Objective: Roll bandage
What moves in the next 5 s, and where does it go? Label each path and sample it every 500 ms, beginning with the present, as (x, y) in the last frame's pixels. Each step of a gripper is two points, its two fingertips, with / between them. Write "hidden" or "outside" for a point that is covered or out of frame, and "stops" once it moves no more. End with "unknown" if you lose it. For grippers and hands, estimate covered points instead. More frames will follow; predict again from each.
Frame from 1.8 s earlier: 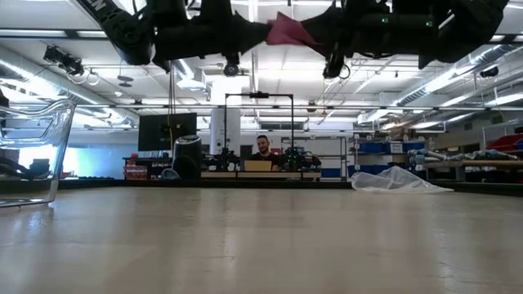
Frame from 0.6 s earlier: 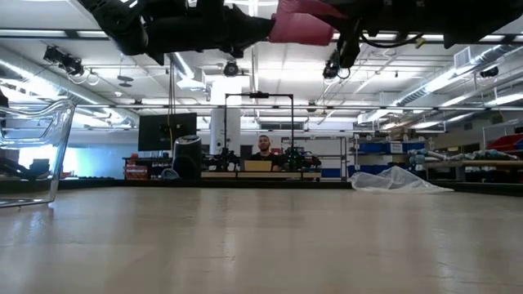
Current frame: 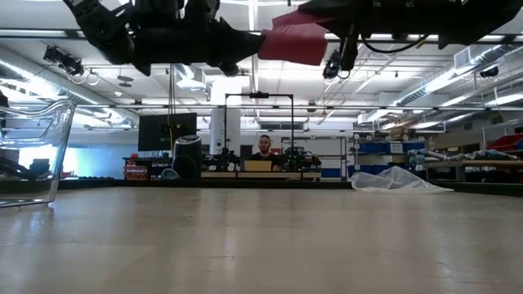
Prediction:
pink bandage: (294, 41) (296, 42) (296, 36) (296, 33) (297, 36) (292, 65) (278, 73) (283, 65) stops
robot's left gripper: (269, 44)/(269, 43) (270, 42)/(269, 41) (268, 33)/(267, 32) (268, 26)/(267, 25) (269, 26)/(269, 25) (269, 61)/(270, 60) (259, 71)/(259, 72) (261, 63)/(261, 64) stops
robot's right gripper: (299, 8)/(299, 9) (298, 5)/(298, 26) outside/(299, 22) outside/(299, 21) outside/(297, 9) (298, 3)/(297, 37) (296, 23)/(299, 55) (295, 16)/(295, 38) (282, 32)/(279, 48) (286, 31)/(284, 35) (288, 38)/(286, 45)

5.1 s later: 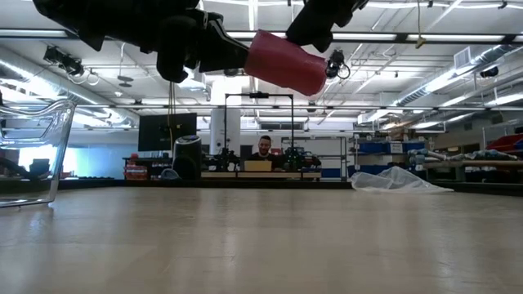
pink bandage: (285, 63) (286, 61) (287, 60) (288, 58) (290, 42) (292, 38) (290, 36) (288, 56) (284, 57) (281, 56) (288, 50)
robot's left gripper: (262, 60)/(262, 61) (262, 59)/(262, 59) (262, 59)/(262, 59) (263, 55)/(263, 55) (264, 34)/(264, 34) (265, 29)/(265, 29) (263, 39)/(263, 40) (261, 47)/(261, 48) (259, 50)/(259, 51) (261, 50)/(262, 51) (270, 33)/(271, 32)
robot's right gripper: (289, 35)/(287, 45) (291, 35)/(286, 52) (293, 44)/(293, 44) (292, 34)/(292, 34) (279, 60)/(278, 61) (279, 56)/(276, 66) (287, 29)/(287, 39) (303, 13)/(300, 28) (310, 37)/(308, 51) (315, 52)/(309, 50) (300, 46)/(297, 38)

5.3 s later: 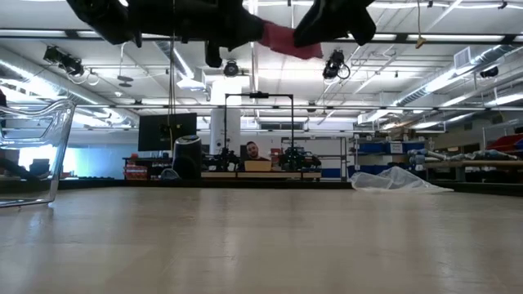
pink bandage: (290, 41) (265, 128) (250, 180) (251, 180) (249, 181) (248, 181) (247, 182) (245, 183) stops
robot's left gripper: (272, 29)/(272, 28) (250, 139)/(251, 139) (229, 177)/(231, 182) (228, 172)/(232, 182) (222, 160)/(228, 165) (228, 122)/(231, 119) (223, 131)/(226, 129) (224, 160)/(228, 160) (233, 173)/(236, 173) (234, 175)/(236, 176) (242, 156)/(245, 157)
robot's right gripper: (296, 44)/(294, 36) (320, 74)/(314, 75) (323, 92)/(317, 93) (323, 90)/(317, 92) (302, 90)/(301, 95) (252, 138)/(252, 138) (248, 175)/(248, 175) (257, 193)/(257, 193) (253, 151)/(254, 152) (253, 166)/(253, 166) (256, 174)/(256, 174)

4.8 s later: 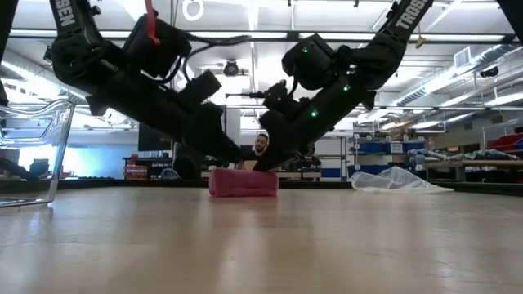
robot's left gripper: (242, 157)/(245, 157) (236, 164)/(239, 165) (238, 171)/(241, 171) (242, 177)/(245, 177) (245, 176)/(247, 176) (247, 164)/(250, 163) (250, 142)/(253, 142) (255, 138)/(257, 137) (258, 132)/(259, 132) (258, 131)/(259, 131) (259, 111)/(261, 110)
robot's right gripper: (256, 173)/(256, 173) (255, 175)/(255, 175) (260, 184)/(260, 184) (256, 161)/(256, 161) (259, 160)/(259, 160) (259, 172)/(259, 172) (253, 144)/(257, 145) (360, 151)/(357, 146) (414, 191)/(407, 183) (405, 187)/(404, 185) (373, 157)/(373, 157)

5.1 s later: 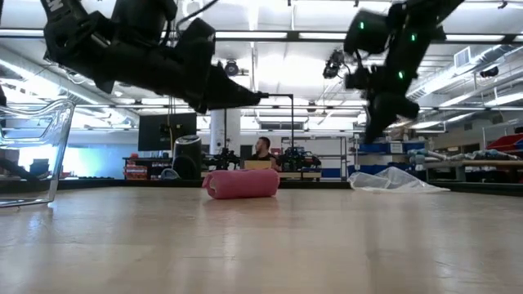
clear plastic bag: (393, 181) (393, 181) (393, 181) (393, 181) (393, 181) (392, 182) (392, 182) (391, 182) (391, 182) (390, 182) (383, 179)
robot's left gripper: (258, 102)/(260, 101) (255, 97)/(256, 95) (249, 112)/(251, 111) (248, 115)/(250, 114) (246, 119)/(249, 118) (245, 123)/(247, 122) stops
robot's right gripper: (364, 145)/(364, 145) (354, 126)/(354, 126) (375, 148)/(371, 148) (374, 156)/(370, 155) (388, 179)/(384, 174) (397, 186)/(395, 183) (397, 182)/(396, 180) (398, 189)/(396, 186) (386, 177)/(386, 177) (398, 189)/(396, 185) (387, 190)/(387, 190)

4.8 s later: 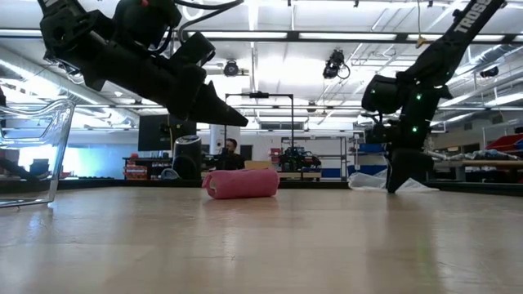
clear plastic bag: (388, 182) (374, 176) (327, 116) (314, 97) (311, 92) (311, 92) (309, 93) (300, 87) (283, 56) (273, 40) (272, 44)
robot's left gripper: (245, 123)/(247, 123) (251, 105)/(255, 103) (279, 66)/(281, 63) (284, 57)/(286, 53) (287, 51)/(287, 46) (290, 40)/(291, 36) (300, 55)/(300, 51) (299, 49)/(299, 49) (266, 12)/(266, 12) outside (258, 10)/(258, 10)
robot's right gripper: (391, 196)/(389, 193) (370, 168)/(370, 168) (337, 81)/(337, 81) (331, 56)/(331, 56) (332, 50)/(332, 51) (331, 49)/(331, 50) (331, 48)/(331, 48) (330, 35)/(327, 42) (341, 26)/(337, 37) (325, 15)/(323, 23) (308, 17)/(308, 17)

